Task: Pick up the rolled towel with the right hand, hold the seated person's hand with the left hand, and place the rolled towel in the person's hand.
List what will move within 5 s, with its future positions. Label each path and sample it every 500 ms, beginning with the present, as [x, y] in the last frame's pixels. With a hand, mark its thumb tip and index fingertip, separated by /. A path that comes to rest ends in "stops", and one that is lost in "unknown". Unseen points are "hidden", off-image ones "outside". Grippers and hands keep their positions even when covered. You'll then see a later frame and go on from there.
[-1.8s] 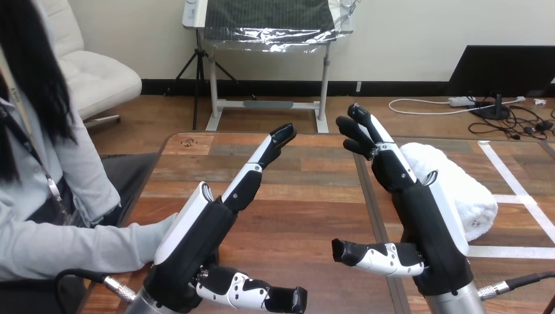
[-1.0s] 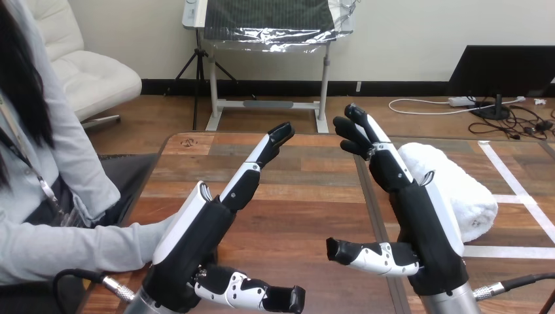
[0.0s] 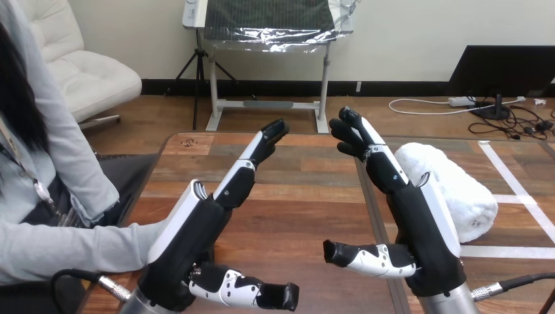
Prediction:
left robot hand: [296, 297]/[283, 122] [294, 295]/[279, 121] [293, 294]/[278, 121] [294, 295]/[280, 121] [296, 297]/[281, 121] [299, 296]/[280, 121] [301, 296]/[281, 121] [301, 297]/[283, 121] [300, 297]/[283, 121] [298, 292]/[277, 116] [297, 294]/[276, 113]
right robot hand: [326, 252]/[343, 112] [329, 241]/[344, 112] [337, 220]/[357, 105] [357, 182]/[393, 80] [378, 139]/[425, 47] [393, 93]/[441, 11] [409, 72]/[460, 2] [417, 79]/[471, 23] [420, 102]/[477, 58] [426, 122]/[485, 86] [426, 139]/[482, 107]

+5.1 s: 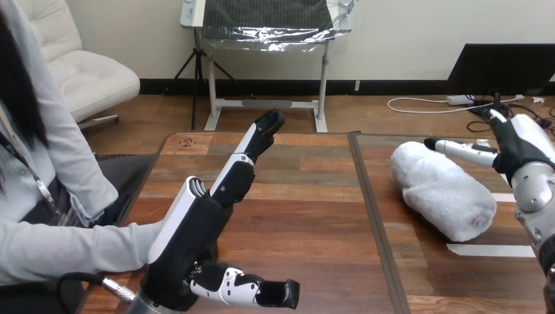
rolled white towel: [444, 191] [444, 191] [444, 191] [439, 191] [436, 191] [436, 191] [431, 194] [422, 198] [410, 197] [400, 191] [390, 176]
left robot hand: [297, 294]/[276, 113] [298, 301]/[278, 112] [297, 308]/[277, 114] [288, 312]/[265, 111] [286, 313]/[247, 105] [284, 313]/[240, 104] [283, 313]/[239, 104] [283, 313]/[239, 104] [284, 313]/[249, 108] [289, 313]/[265, 119] [297, 313]/[275, 126]
right robot hand: [426, 142]/[481, 111] [425, 153]/[480, 126] [423, 168]/[475, 143] [410, 204]/[464, 178] [408, 213]/[457, 182] [408, 216]/[456, 185] [409, 219]/[451, 186] [408, 226]/[440, 186] [399, 225]/[429, 185] [386, 220]/[418, 183] [374, 209]/[407, 173]

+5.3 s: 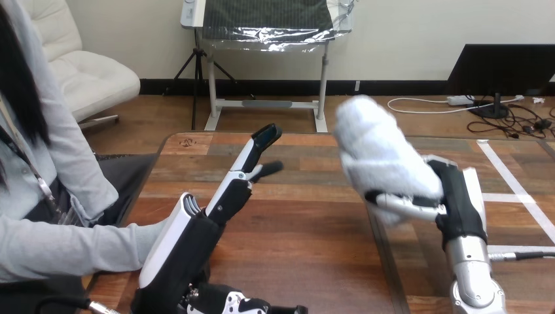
rolled white towel: [384, 160] [372, 148] [360, 136] [355, 134] [355, 138] [358, 137] [359, 137] [361, 141] [365, 141] [371, 145] [378, 147]
left robot hand: [304, 313]/[274, 128] [294, 307]/[263, 128] [284, 300]/[252, 129] [268, 289]/[239, 130] [247, 276]/[224, 131] [224, 270]/[209, 131] [202, 269]/[195, 135] [183, 269]/[186, 144] [181, 276]/[190, 164] [179, 278]/[187, 181] [178, 279]/[184, 193]
right robot hand: [367, 196]/[401, 160] [355, 190]/[392, 149] [343, 183]/[382, 139] [337, 186]/[377, 139] [336, 193]/[376, 143] [338, 194]/[380, 141] [338, 196]/[382, 142] [339, 201]/[385, 146] [342, 203]/[388, 146] [348, 207]/[395, 150] [353, 210]/[402, 153]

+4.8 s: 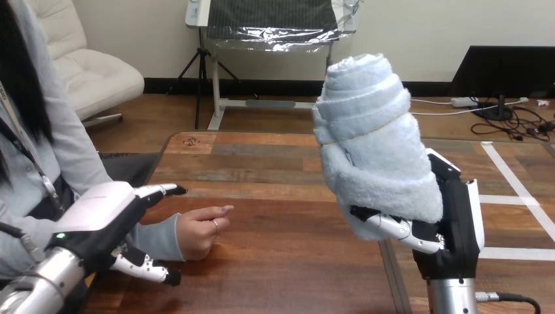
rolled white towel: [376, 147] [381, 146] [386, 146] [388, 147] [391, 148] [394, 148] [392, 148] [391, 149] [390, 149] [386, 150] [369, 156]
left robot hand: [178, 279]/[185, 191] [179, 278]/[183, 196] [180, 277]/[182, 201] [181, 273]/[182, 203] [181, 269]/[181, 205] [181, 267]/[182, 208] [181, 268]/[183, 214] [180, 268]/[183, 218] [180, 270]/[181, 222] [179, 276]/[181, 227] [178, 283]/[183, 233]
right robot hand: [351, 210]/[400, 153] [355, 211]/[406, 153] [359, 212]/[412, 153] [361, 214]/[414, 154] [363, 216]/[417, 155] [364, 218]/[419, 155] [364, 218]/[418, 155] [364, 217]/[417, 155] [362, 216]/[415, 155] [359, 215]/[411, 156] [346, 218]/[394, 161]
person's hand: [232, 208]/[223, 224] [232, 212]/[223, 226] [233, 215]/[223, 229] [236, 220]/[226, 232] [238, 225]/[229, 234] [241, 230]/[232, 238] [247, 237]/[236, 245] [252, 236]/[240, 244] [252, 234]/[240, 245] [251, 240]/[240, 253] [247, 253]/[241, 266]

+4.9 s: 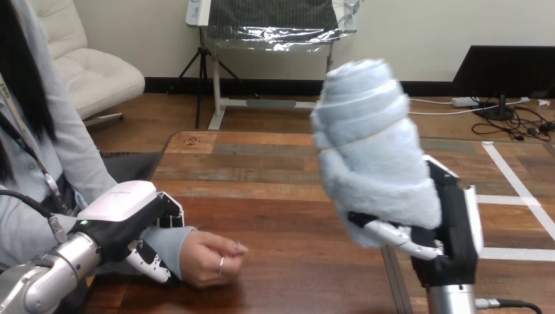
rolled white towel: [374, 154] [349, 164] [323, 180] [293, 193] [271, 216] [258, 232] [258, 235] [261, 239] [265, 238] [267, 236] [271, 236]
left robot hand: [178, 282]/[182, 232] [180, 289]/[188, 238] [187, 281]/[198, 227] [195, 271]/[206, 217] [196, 270]/[206, 209] [196, 270]/[206, 204] [197, 271]/[206, 205] [199, 271]/[209, 204] [202, 271]/[214, 200] [204, 271]/[217, 196] [211, 269]/[224, 187]
right robot hand: [349, 217]/[399, 160] [331, 223]/[373, 165] [310, 239]/[343, 178] [284, 254]/[315, 186] [268, 277]/[292, 205] [257, 293]/[278, 218] [257, 298]/[278, 222] [258, 301]/[281, 225] [259, 301]/[284, 226] [261, 298]/[285, 226] [261, 297]/[287, 226]
person's hand: [246, 251]/[236, 265] [250, 263]/[260, 272] [252, 254]/[265, 269] [240, 232]/[269, 261] [209, 222]/[250, 264] [189, 215]/[239, 263] [187, 213]/[242, 255] [195, 218]/[257, 244] [201, 214]/[261, 242] [209, 211]/[268, 231] [220, 195]/[280, 213]

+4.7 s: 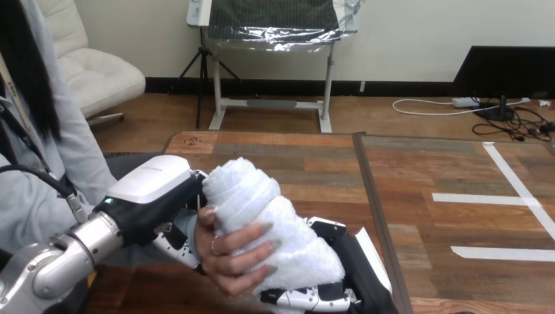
rolled white towel: [268, 236] [273, 237] [279, 238] [280, 238] [276, 240] stops
left robot hand: [205, 271]/[219, 194] [216, 267]/[227, 183] [227, 264]/[236, 171] [235, 263]/[251, 164] [237, 269]/[254, 156] [237, 271]/[251, 154] [239, 273]/[252, 155] [242, 273]/[253, 154] [244, 271]/[254, 154] stops
right robot hand: [261, 297]/[286, 226] [262, 297]/[287, 227] [263, 297]/[289, 229] [270, 286]/[287, 227] [281, 270]/[283, 223] [282, 264]/[281, 221] [281, 264]/[281, 221] [279, 263]/[280, 220] [279, 262]/[280, 219] [279, 263]/[280, 220] [278, 267]/[279, 222]
person's hand: [212, 209]/[271, 226] [226, 185]/[287, 204] [240, 162]/[303, 182] [260, 161]/[295, 178] [259, 171]/[278, 185] [254, 173]/[271, 186] [253, 175]/[272, 187] [254, 176]/[272, 187] [255, 177]/[273, 188] [254, 179]/[273, 189] [253, 181]/[273, 190]

